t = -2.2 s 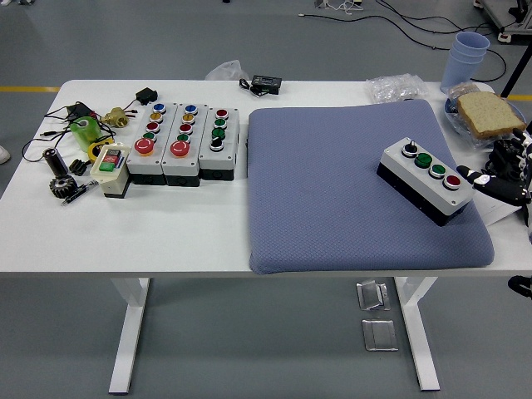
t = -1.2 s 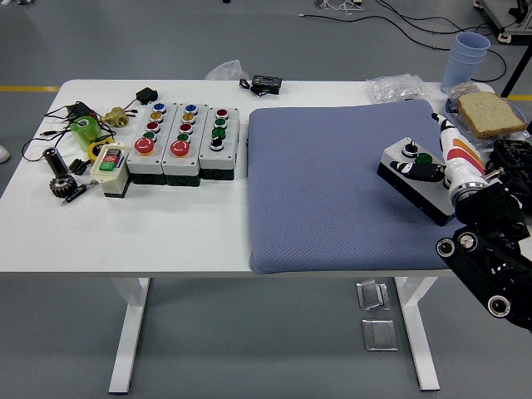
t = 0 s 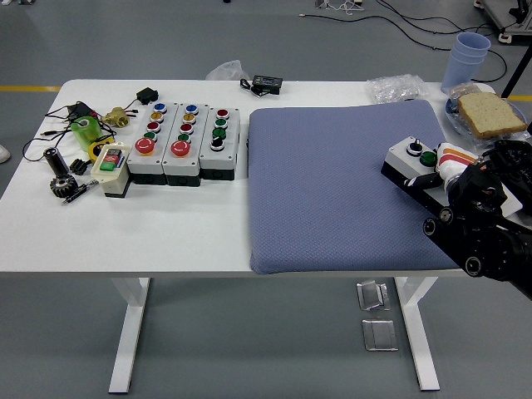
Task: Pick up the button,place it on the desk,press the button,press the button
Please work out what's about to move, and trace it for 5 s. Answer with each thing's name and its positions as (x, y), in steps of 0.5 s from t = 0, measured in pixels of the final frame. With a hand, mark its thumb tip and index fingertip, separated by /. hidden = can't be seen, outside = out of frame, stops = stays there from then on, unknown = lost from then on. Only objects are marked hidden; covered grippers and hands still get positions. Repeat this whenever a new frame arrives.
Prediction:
grey four-button control box: (430, 179) (421, 181) (400, 189) (360, 190) (339, 192) (332, 195) (322, 199) (333, 204) (341, 204) (348, 202) (350, 205)
five-fingered robot hand: (404, 184)/(436, 150) (400, 189)/(426, 150) (384, 201)/(399, 155) (349, 210)/(346, 158) (331, 214)/(322, 161) (323, 218)/(314, 165) (314, 221)/(304, 169) (324, 226)/(315, 176) (332, 225)/(323, 176) (337, 223)/(329, 174) (340, 225)/(331, 176)

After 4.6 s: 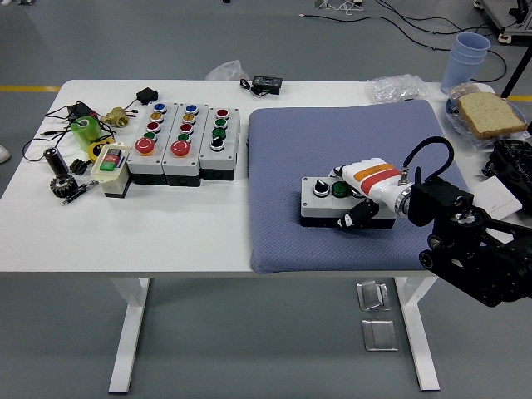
five-fingered robot hand: (338, 223)/(330, 174) (341, 226)/(332, 177) (325, 222)/(313, 162) (324, 204)/(318, 136) (353, 190)/(355, 140) (387, 200)/(379, 182) (397, 195)/(383, 183) (399, 197)/(385, 186) (396, 193)/(381, 181) (386, 185)/(369, 172) (379, 195)/(364, 183)

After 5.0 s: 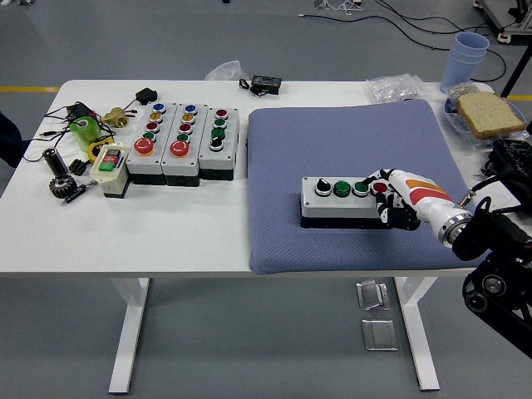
five-fingered robot hand: (379, 195)/(364, 183) (377, 194)/(362, 183) (376, 195)/(361, 185) (378, 196)/(364, 185) (387, 165)/(370, 153) (446, 140)/(453, 111) (480, 134)/(508, 97) (480, 154)/(514, 121) (484, 162)/(515, 134) (489, 162)/(518, 141) (486, 167)/(514, 147)

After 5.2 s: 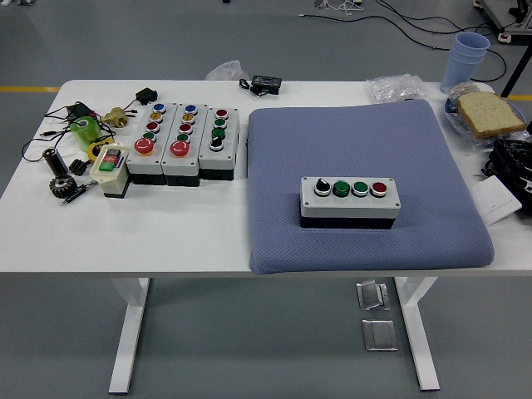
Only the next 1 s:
robot's right hand: (524, 151) (522, 152) (511, 156)

